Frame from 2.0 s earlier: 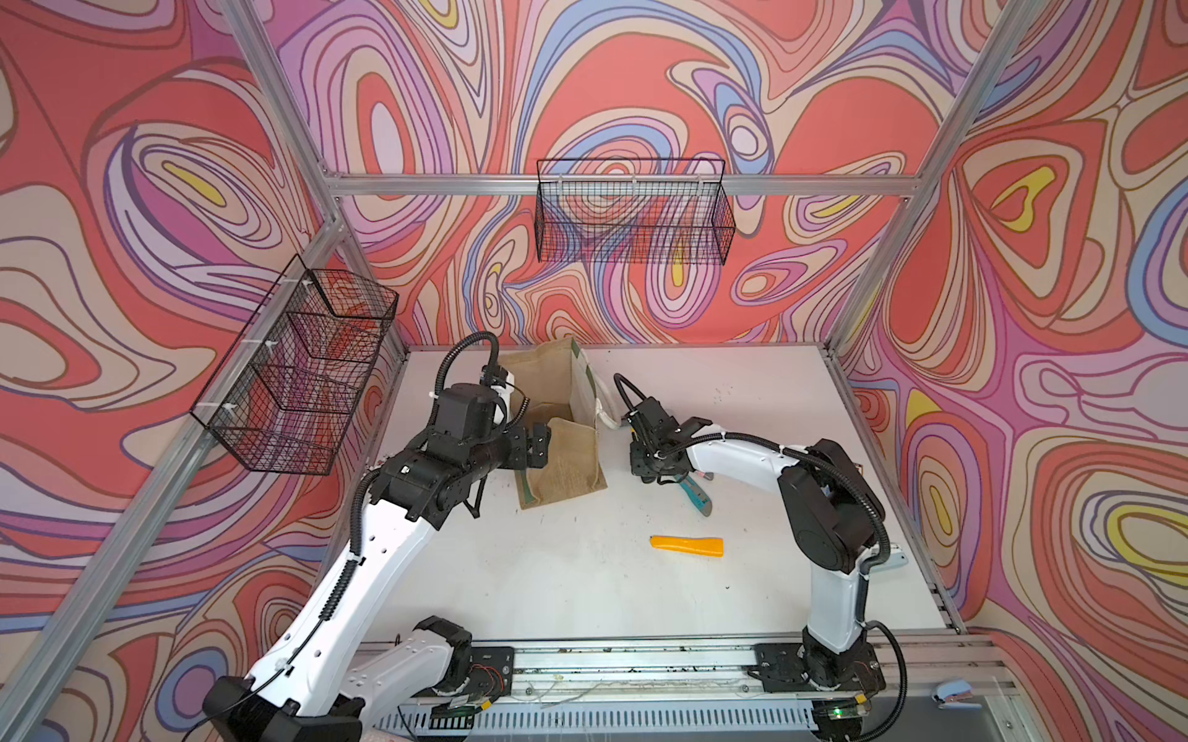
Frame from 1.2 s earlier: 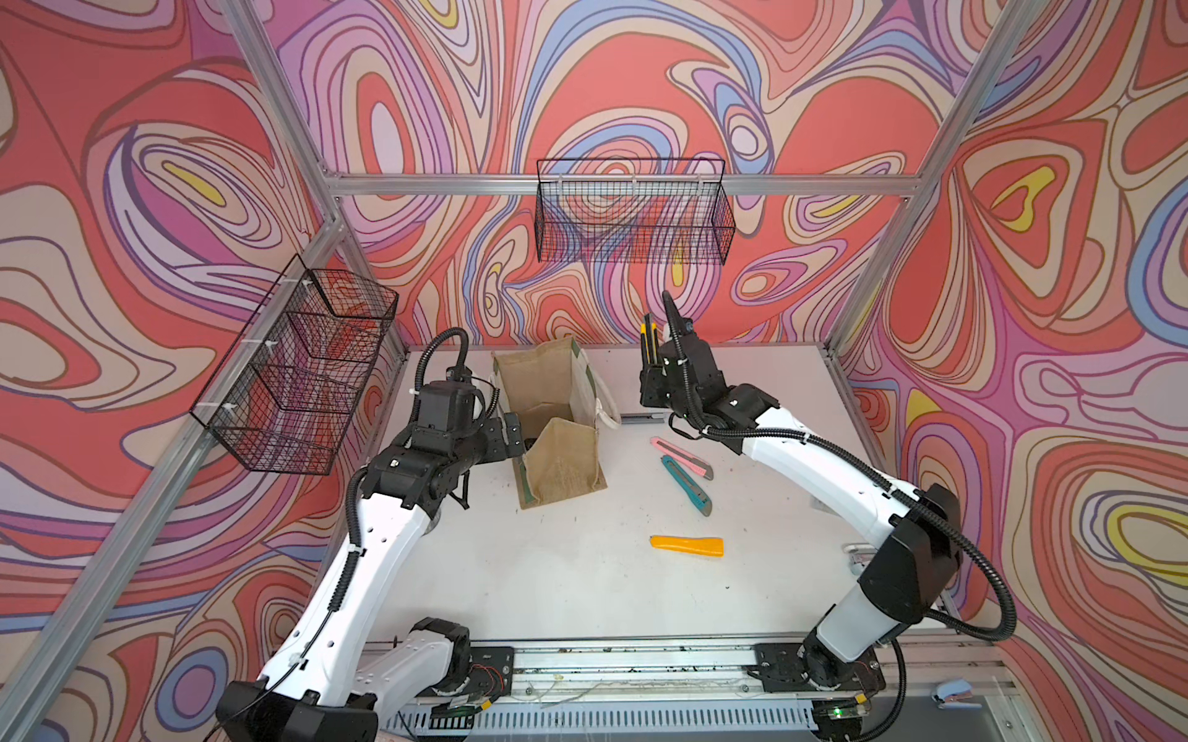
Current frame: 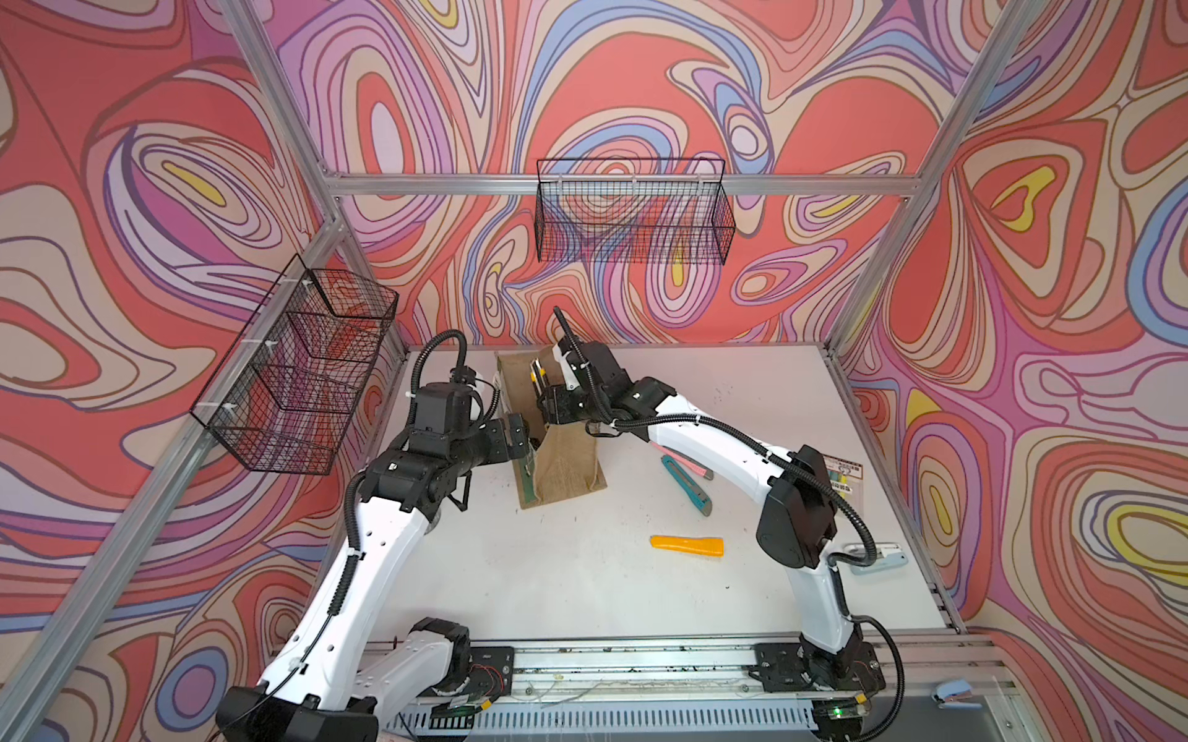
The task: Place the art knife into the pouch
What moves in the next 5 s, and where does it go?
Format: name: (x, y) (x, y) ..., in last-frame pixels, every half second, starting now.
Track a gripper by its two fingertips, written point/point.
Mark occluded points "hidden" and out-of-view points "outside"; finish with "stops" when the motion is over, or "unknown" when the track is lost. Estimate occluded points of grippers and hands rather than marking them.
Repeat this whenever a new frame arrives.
yellow and black art knife: (542, 388) (544, 416) hidden hidden hidden hidden hidden hidden hidden hidden hidden
robot's left gripper: (478, 434)/(527, 426) (481, 434)/(531, 429) (511, 432)/(562, 439) (552, 439)/(600, 453) (563, 441)/(610, 456) stops
robot's right gripper: (538, 403)/(561, 400) (564, 378)/(594, 374) (671, 385)/(702, 391) (682, 457)/(704, 460) (684, 479)/(698, 480) (688, 489)/(703, 490) (691, 496)/(706, 497) (690, 495)/(705, 495) (693, 495)/(708, 494) (692, 493)/(705, 492) (676, 486)/(688, 486)

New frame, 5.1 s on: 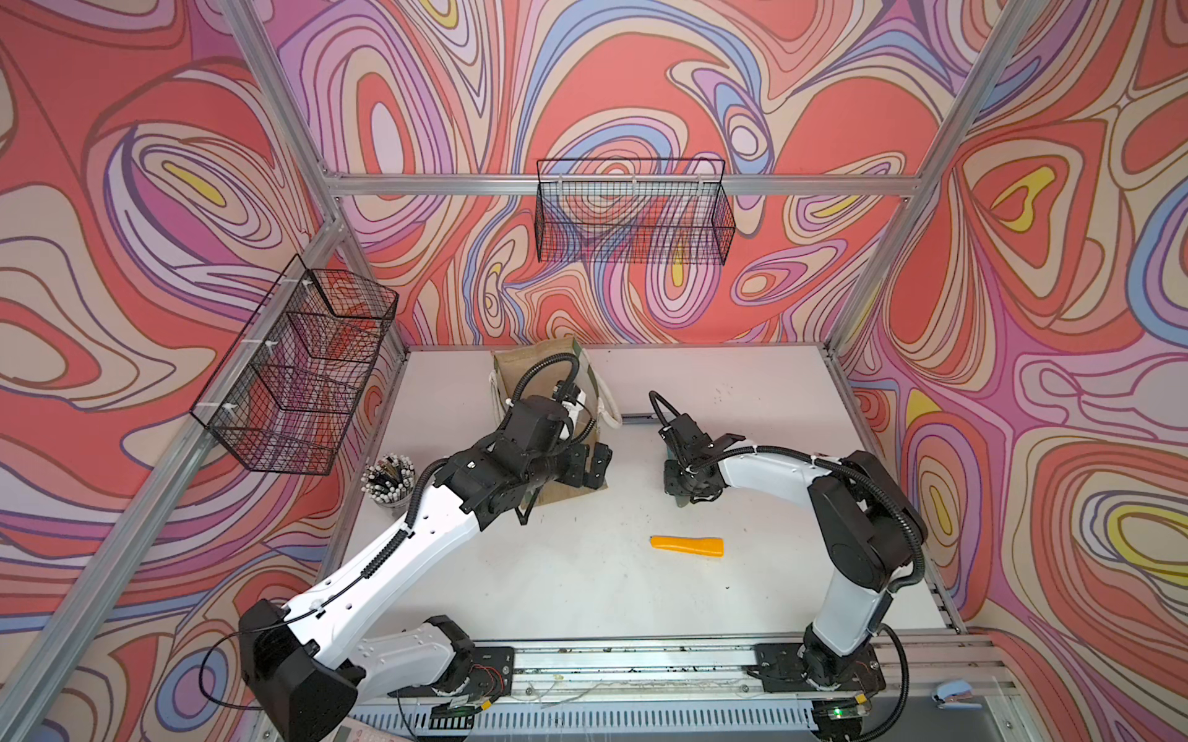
teal art knife: (679, 475) (675, 466) (683, 462) (689, 462) (689, 462) (689, 462) (689, 462) (685, 457) (682, 447) (666, 411) (608, 371)
robot's left gripper: (563, 441)/(611, 455) (562, 442)/(610, 455) (561, 442)/(609, 455) (559, 436)/(608, 449) (559, 437)/(609, 450) (560, 437)/(609, 450) (560, 437)/(609, 451) (560, 438)/(609, 451) (560, 438)/(609, 451) (557, 438)/(607, 451) (517, 428)/(569, 434)
robot's right gripper: (673, 485)/(686, 486) (670, 483)/(682, 484) (672, 453)/(674, 453) (677, 426)/(687, 428) (679, 467)/(697, 468) (684, 475)/(702, 475) (684, 475)/(702, 476) (684, 472)/(697, 472) (679, 467)/(692, 468) (671, 426)/(684, 428) (629, 362)/(642, 363)

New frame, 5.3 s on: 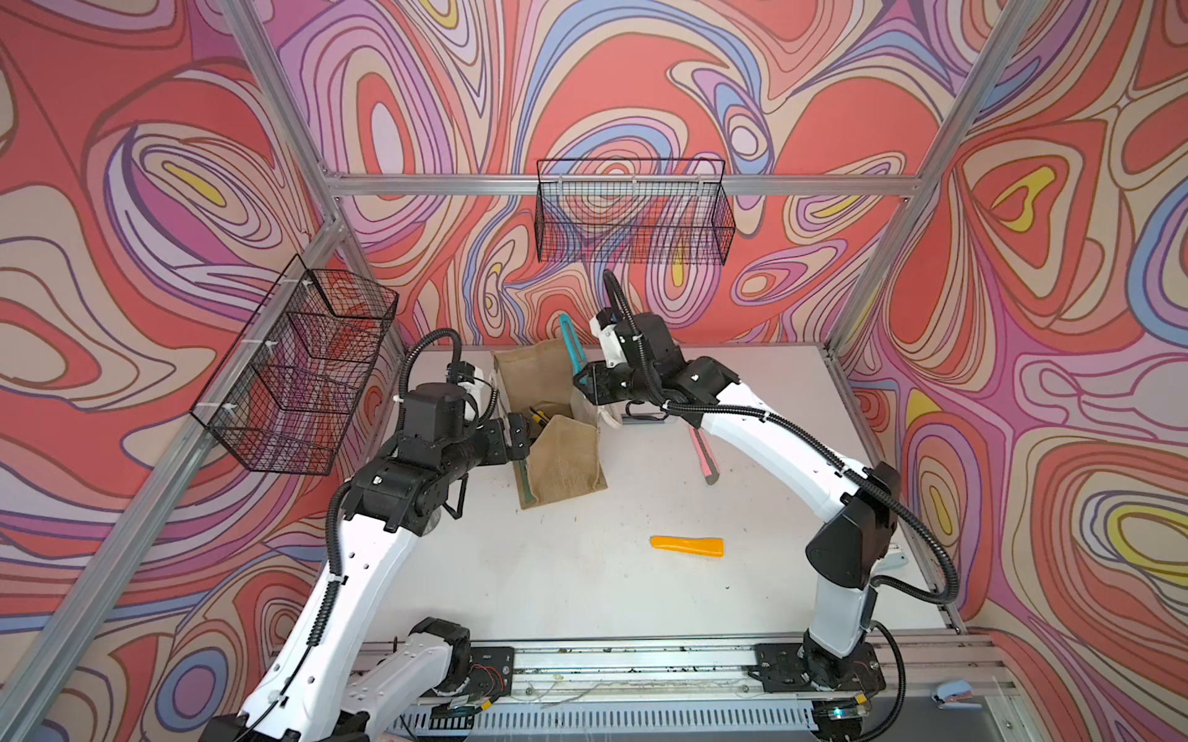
teal art knife: (574, 347) (548, 384) hidden hidden hidden hidden hidden hidden hidden hidden hidden
robot's left gripper: (478, 428)/(530, 423) (485, 449)/(530, 438) (495, 449)/(545, 451) (546, 458)/(592, 473) (610, 476)/(653, 503) (625, 478)/(667, 501) (625, 478)/(667, 500) (620, 476)/(663, 498) (616, 475)/(660, 497) stops
robot's right gripper: (576, 380)/(589, 378) (550, 412)/(563, 410) (550, 399)/(582, 395) (646, 382)/(679, 386) (708, 440)/(733, 446) (699, 464)/(719, 467) (700, 466)/(718, 468) (702, 465)/(716, 466) (705, 457)/(711, 458) stops

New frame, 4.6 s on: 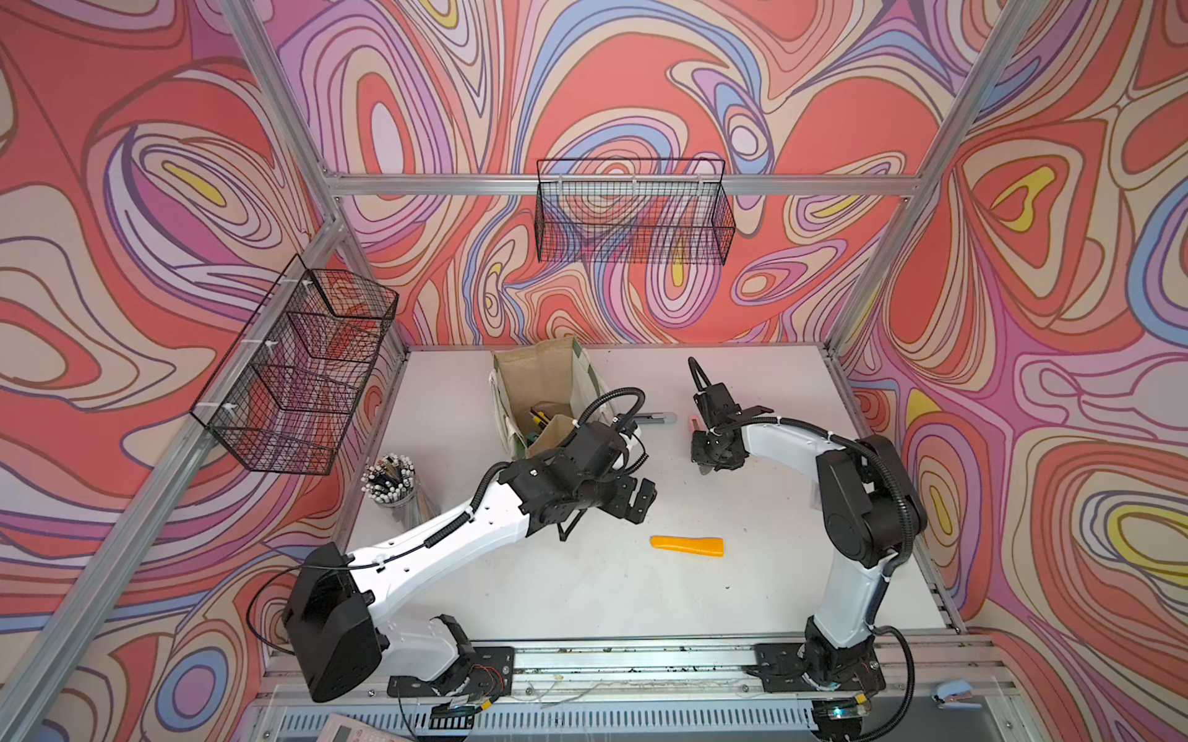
pink art knife: (700, 445) (700, 441) (702, 440) (704, 428) (705, 390) (596, 345) (548, 368) (542, 363) (551, 399) (555, 419) (555, 419)
robot's left gripper: (610, 475)/(655, 495) (612, 471)/(657, 491) (614, 469)/(659, 489) (617, 465)/(663, 486) (605, 455)/(651, 473) (539, 430)/(591, 440) (481, 461)/(523, 446) stops
robot's right gripper: (703, 458)/(712, 459) (700, 455)/(711, 457) (699, 456)/(711, 458) (702, 454)/(706, 454) (697, 413)/(701, 414) (598, 360)/(602, 359) (549, 410)/(553, 409) (547, 397)/(551, 396) (546, 393)/(583, 388) (648, 350)/(688, 354) (669, 410)/(696, 414)

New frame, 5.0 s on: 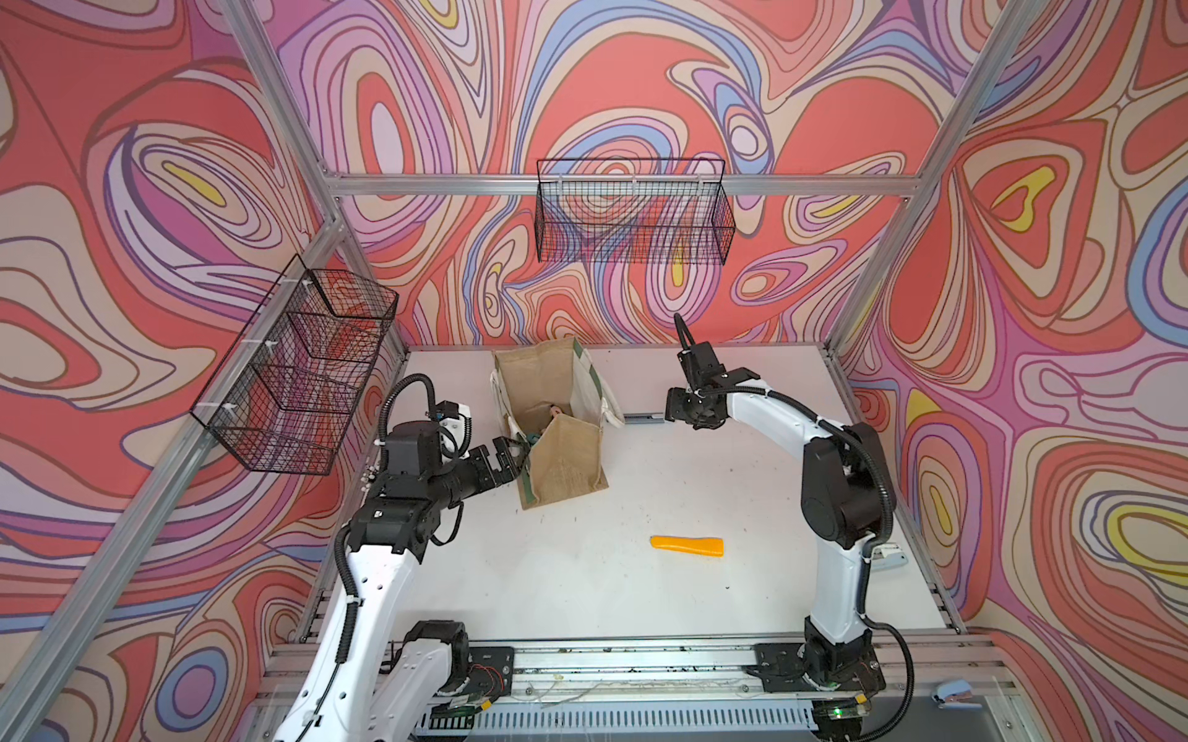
grey-blue art knife: (644, 419) (644, 419) (644, 419) (643, 421) (643, 422) (641, 423) (637, 427) hidden hidden hidden (640, 384)
robot's right gripper: (669, 412)/(696, 416) (663, 397)/(677, 399) (658, 406)/(669, 408) (651, 425)/(663, 426) (646, 426)/(660, 428) (640, 419)/(660, 423) (634, 412)/(654, 416) (626, 437)/(645, 436) (640, 447)/(651, 445) (643, 446)/(652, 445) (642, 411)/(652, 410)

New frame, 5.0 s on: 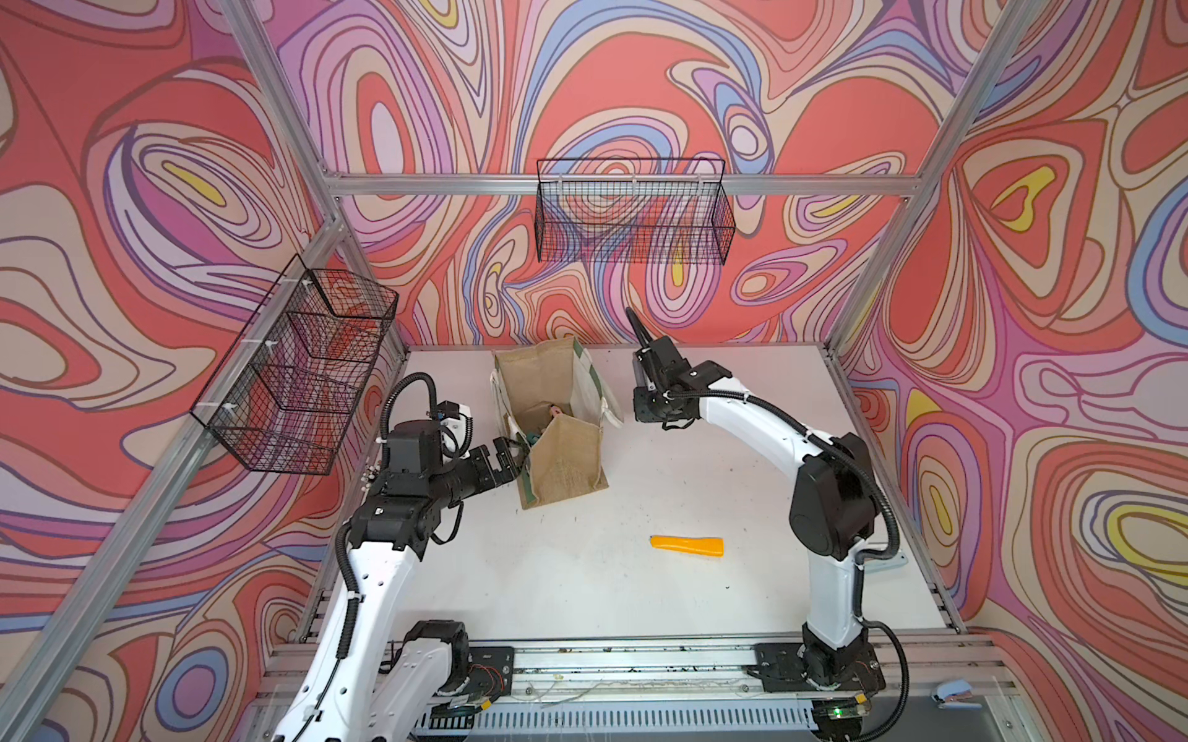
grey-blue art knife: (640, 384) (594, 379) (549, 378) (538, 432) stops
orange art knife: (687, 545) (687, 545) (687, 545) (687, 545) (687, 545) (687, 545) (687, 545) (690, 544) (691, 544) (683, 535) (672, 506)
robot's right gripper: (642, 411)/(652, 410) (593, 382)/(604, 380) (555, 410)/(571, 406) (593, 392)/(630, 382) (681, 489)/(720, 484) (677, 542)/(721, 532) (676, 554)/(714, 533) (674, 548)/(702, 532) (679, 540)/(689, 536) (677, 533)/(687, 530) (662, 495)/(672, 494)

